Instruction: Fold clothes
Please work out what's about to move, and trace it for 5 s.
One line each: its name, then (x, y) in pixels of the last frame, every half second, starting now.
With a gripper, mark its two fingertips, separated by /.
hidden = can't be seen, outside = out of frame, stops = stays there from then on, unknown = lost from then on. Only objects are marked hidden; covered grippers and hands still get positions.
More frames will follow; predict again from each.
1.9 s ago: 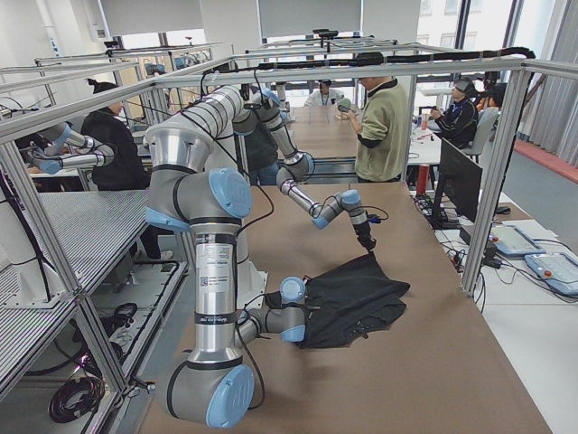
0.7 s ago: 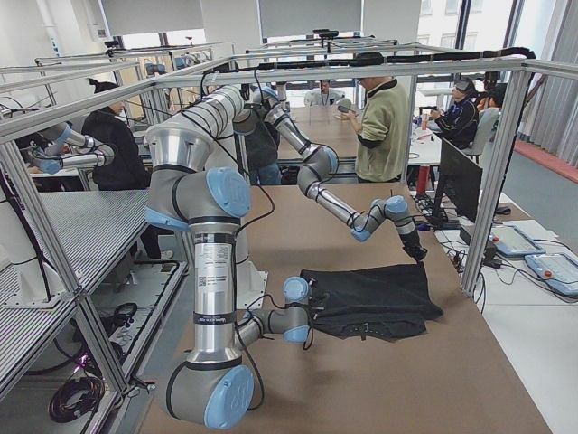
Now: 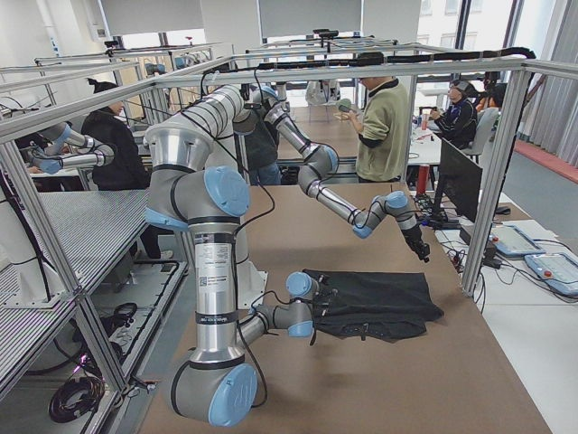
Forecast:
left gripper: (318, 294)/(327, 297) (319, 298)/(327, 299) (321, 303)/(326, 300) (319, 306)/(324, 302) (314, 306)/(320, 303) (312, 308)/(318, 305) (310, 310)/(316, 306) (309, 312)/(314, 307) (305, 314)/(310, 310) (302, 316)/(305, 313) (299, 318)/(302, 315)
right gripper: (422, 261)/(428, 261) (411, 256)/(419, 258) (400, 252)/(409, 255) (393, 249)/(403, 253) (390, 249)/(400, 253) (388, 249)/(398, 253) (386, 249)/(396, 253) stops

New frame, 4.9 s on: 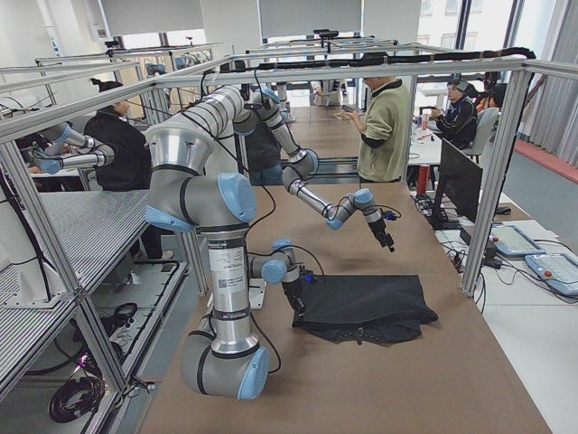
left gripper: (299, 317)/(302, 316) (298, 319)/(302, 315) (298, 317)/(303, 313) (297, 313)/(303, 311) (288, 316)/(298, 315) (287, 319)/(296, 319) (287, 324)/(296, 323) (287, 328)/(295, 327) stops

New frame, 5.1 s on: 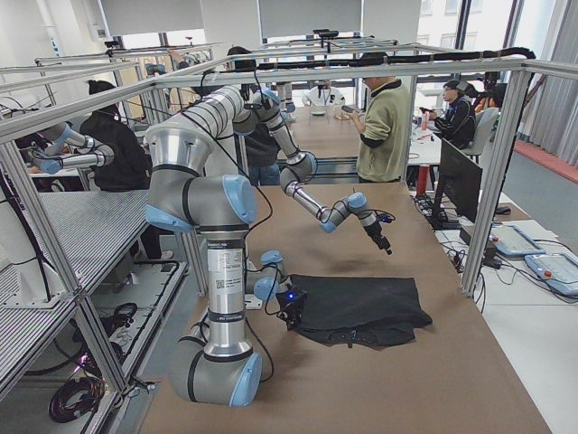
left gripper: (291, 329)/(294, 328) (291, 323)/(294, 322) (291, 317)/(294, 316) (290, 316)/(293, 315) (290, 316)/(292, 315) (289, 316)/(292, 315) (289, 316)/(292, 315) (289, 316)/(292, 315) (294, 307)/(297, 306) (301, 298)/(303, 297) (340, 299)/(343, 298)
right gripper: (380, 250)/(390, 254) (378, 251)/(389, 254) (376, 252)/(388, 255) (350, 255)/(362, 256) (325, 260)/(336, 260) (307, 268)/(317, 267) (294, 274)/(302, 273) (294, 276)/(298, 275) (299, 263)/(303, 262) (305, 247)/(308, 246) (347, 251)/(350, 250)

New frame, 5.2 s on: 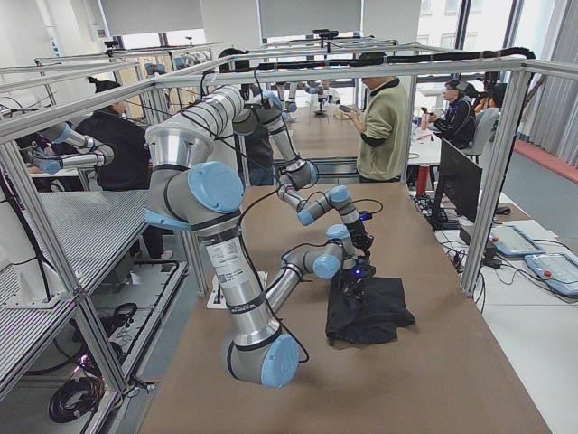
black T-shirt: (366, 307) (385, 315) (385, 315) (385, 315) (385, 316) (388, 317) (391, 318) (403, 321) (417, 324) stops
left gripper: (358, 300)/(360, 298) (408, 313)/(411, 311) (405, 317)/(409, 315) (402, 321)/(407, 319) (399, 325)/(405, 323) (410, 320)/(415, 317) (422, 314)/(425, 312) (430, 305)/(437, 305) (438, 295)/(449, 298) (441, 302)/(452, 304) (442, 316)/(451, 316)
right gripper: (366, 252)/(368, 251) (399, 263)/(402, 262) (399, 260)/(406, 260) (398, 258)/(410, 259) (397, 255)/(414, 257) (395, 256)/(410, 258) (392, 257)/(406, 258) (391, 258)/(406, 259) (391, 259)/(406, 260) (388, 256)/(402, 258) (384, 250)/(398, 253)

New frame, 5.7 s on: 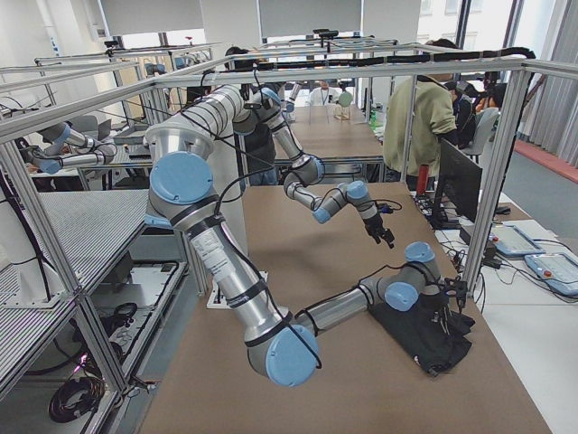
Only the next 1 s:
left gripper: (443, 335)/(450, 333) (466, 387)/(482, 386) (487, 432)/(511, 432)
right gripper: (378, 243)/(392, 248) (368, 213)/(378, 216) (359, 185)/(365, 187)

